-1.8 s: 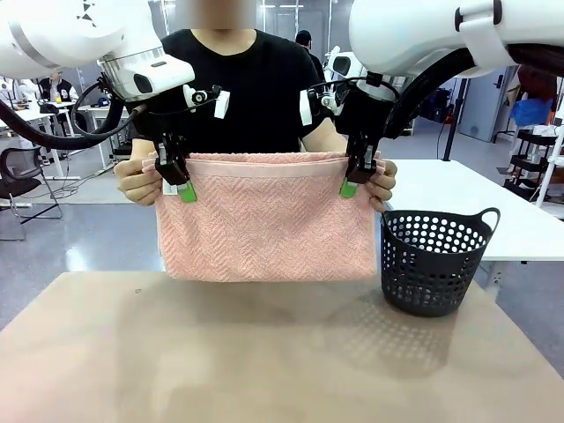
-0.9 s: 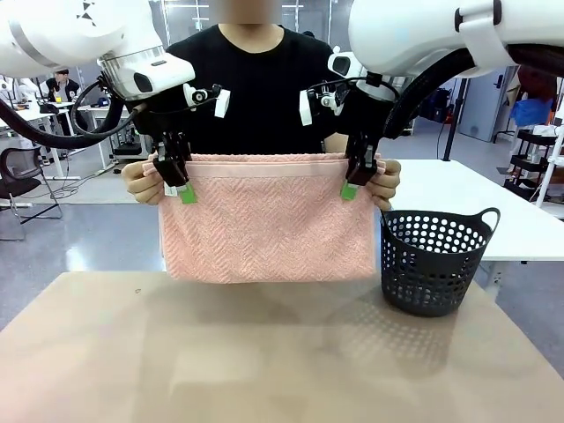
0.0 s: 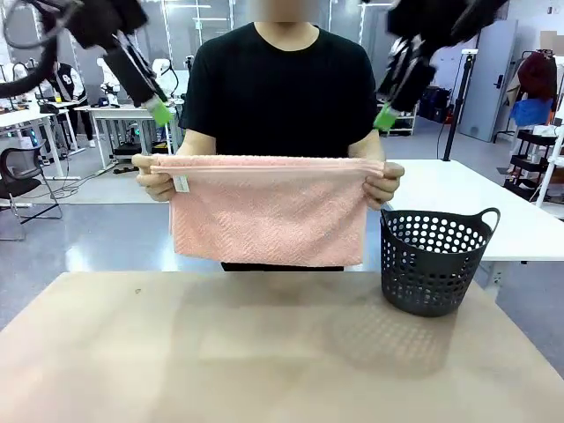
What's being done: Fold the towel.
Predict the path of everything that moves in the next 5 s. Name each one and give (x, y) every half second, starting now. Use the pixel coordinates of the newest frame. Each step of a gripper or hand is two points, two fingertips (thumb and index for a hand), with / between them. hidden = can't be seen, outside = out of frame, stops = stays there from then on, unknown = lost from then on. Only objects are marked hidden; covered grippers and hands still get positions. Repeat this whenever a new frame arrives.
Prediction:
pink towel: (267, 211) (256, 257) (252, 294) (256, 313) (272, 311) (288, 313) (286, 328) (278, 347) (271, 367) stops
hand on the left: (156, 162)/(169, 176) (162, 249)/(154, 260) (182, 280)/(168, 282) (215, 278)/(200, 280) (265, 255)/(255, 266) (314, 271)/(304, 287) (286, 264)/(278, 277) (238, 252)/(234, 260) (213, 256)/(211, 263) (199, 264)/(195, 271) (209, 271)/(201, 280)
hand on the right: (382, 169)/(366, 179) (340, 229)/(347, 241) (327, 268)/(339, 274) (316, 291)/(331, 294) (317, 287)/(327, 293) (328, 281)/(328, 291) (318, 294)/(324, 302) (302, 310)/(318, 317) (299, 314)/(314, 326) (311, 285)/(319, 302) (333, 256)/(337, 266)
robot's left gripper: (168, 126)/(167, 105) (51, 104)/(34, 91) outside stops
robot's right gripper: (382, 98)/(380, 128) (535, 69)/(508, 87) outside/(562, 98) stops

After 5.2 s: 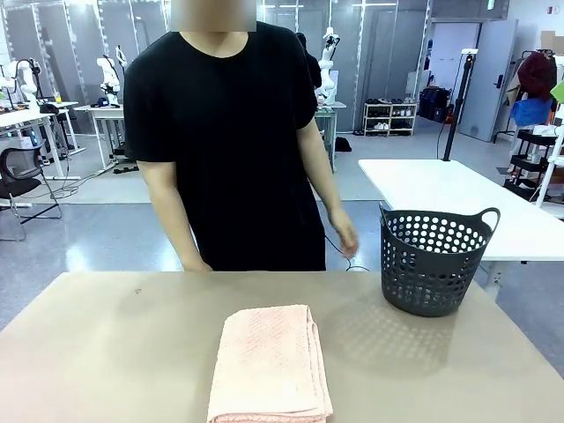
black perforated basket: (433, 261) (432, 262) (420, 189) (422, 163) (434, 170) (439, 171) stops
hand on the left: (211, 272)/(203, 282) (224, 271)/(215, 281) (309, 257)/(299, 263) (355, 247)/(345, 252) (358, 246)/(346, 252) (363, 245)/(356, 254) (370, 245)/(364, 255) (373, 247)/(364, 256) (378, 257)/(370, 265) (379, 255)/(371, 263) (375, 243)/(365, 251)
hand on the right: (344, 249)/(351, 256) (380, 222)/(403, 219) (375, 175)/(387, 180) (386, 157)/(392, 158) (405, 163)/(412, 150) outside outside (375, 216)/(376, 221) outside outside outside
robot's left gripper: outside outside outside (28, 191)/(4, 196) (60, 250)/(38, 263) (109, 293)/(90, 311) (151, 320)/(130, 335) (195, 335)/(170, 351) (219, 348)/(192, 365) (233, 352)/(207, 372) (241, 357)/(223, 374)

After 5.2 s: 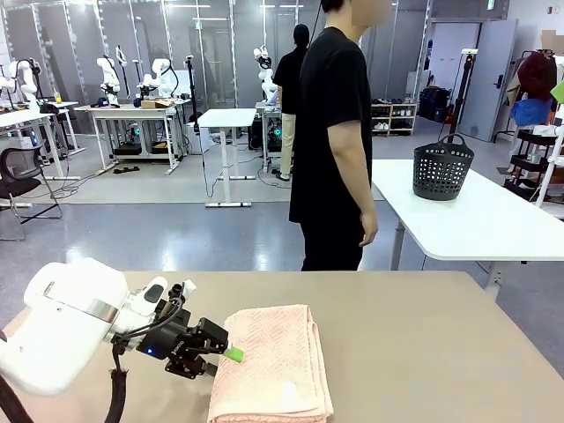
pink towel: (270, 368) (273, 367) (273, 367) (273, 367) (219, 361) (126, 352) (70, 347) (42, 343) (39, 346) stops
hand on the left: (373, 238)/(362, 246) (361, 231)/(351, 238) (369, 232)/(359, 240) (377, 240)/(368, 248) stops
robot's left gripper: (242, 362)/(229, 374) (240, 365)/(233, 371) (238, 366)/(235, 369) (238, 366)/(234, 369) (185, 352)/(182, 355) (93, 340)/(90, 343) (26, 336)/(23, 338) outside outside outside (31, 297)/(6, 279)

